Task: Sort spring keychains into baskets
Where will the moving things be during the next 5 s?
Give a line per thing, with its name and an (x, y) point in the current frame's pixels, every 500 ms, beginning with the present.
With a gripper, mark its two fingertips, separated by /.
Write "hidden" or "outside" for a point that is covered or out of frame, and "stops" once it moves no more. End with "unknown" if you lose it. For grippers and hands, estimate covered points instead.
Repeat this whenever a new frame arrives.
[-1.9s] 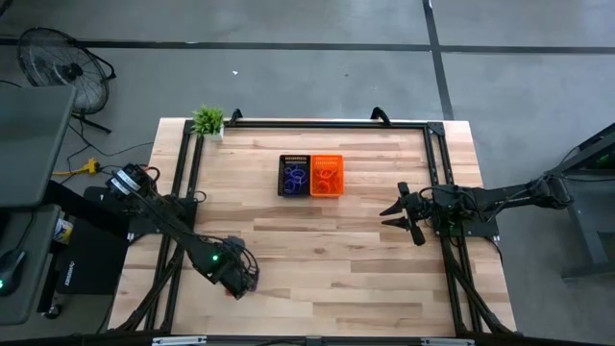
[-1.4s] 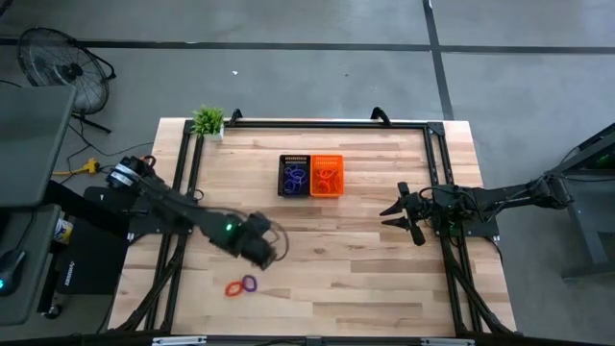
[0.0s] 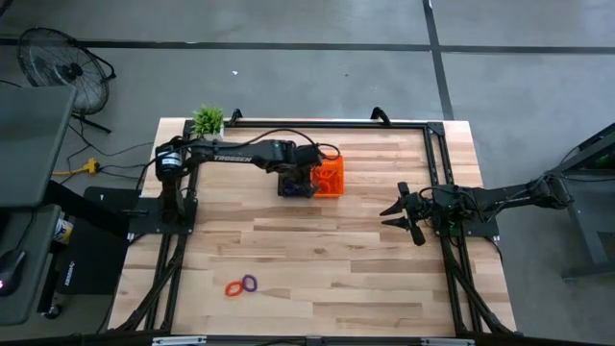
robot's left gripper: (302, 177)/(303, 179) (296, 180)/(301, 186) (274, 207)/(279, 214) (251, 248)/(255, 256) (247, 261)/(249, 270) (251, 269)/(249, 278) (253, 270)/(249, 279) (253, 270)/(249, 279) (256, 271)/(251, 279) (257, 273)/(254, 277) (257, 275)/(257, 276)

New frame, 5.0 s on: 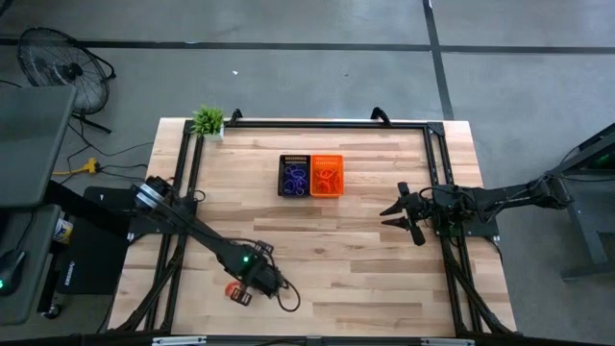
robot's left gripper: (257, 275)/(257, 276) (274, 250)/(274, 251) (295, 194)/(295, 195) (292, 161)/(293, 162) (288, 161)/(291, 163) (284, 165)/(288, 168) (282, 190)/(283, 192) (269, 226)/(269, 226) (247, 252)/(247, 252) (235, 274)/(235, 274) (231, 280)/(232, 280)

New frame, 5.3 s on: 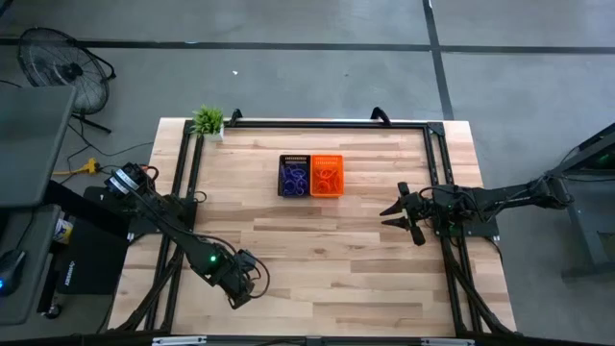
robot's left gripper: (234, 281)/(235, 283) (230, 278)/(234, 288) (228, 277)/(232, 287) (227, 278)/(229, 284) (235, 280)/(236, 281) (268, 267)/(268, 269) (304, 227)/(304, 229) (318, 173)/(319, 175) (323, 166)/(324, 167) (325, 166)/(329, 168) (327, 165)/(330, 168)

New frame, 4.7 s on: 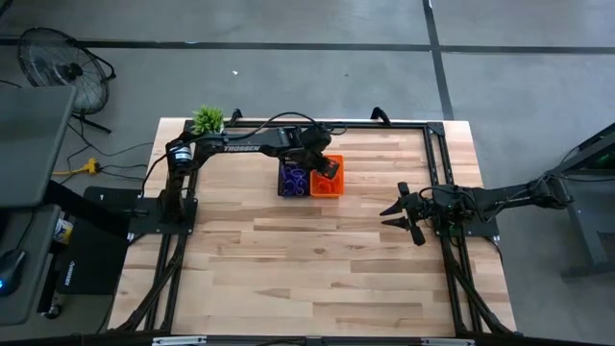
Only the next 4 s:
robot's left gripper: (325, 167)/(330, 170) (327, 166)/(328, 169) (306, 173)/(306, 173) (257, 169)/(257, 170) (244, 198)/(244, 198) stops

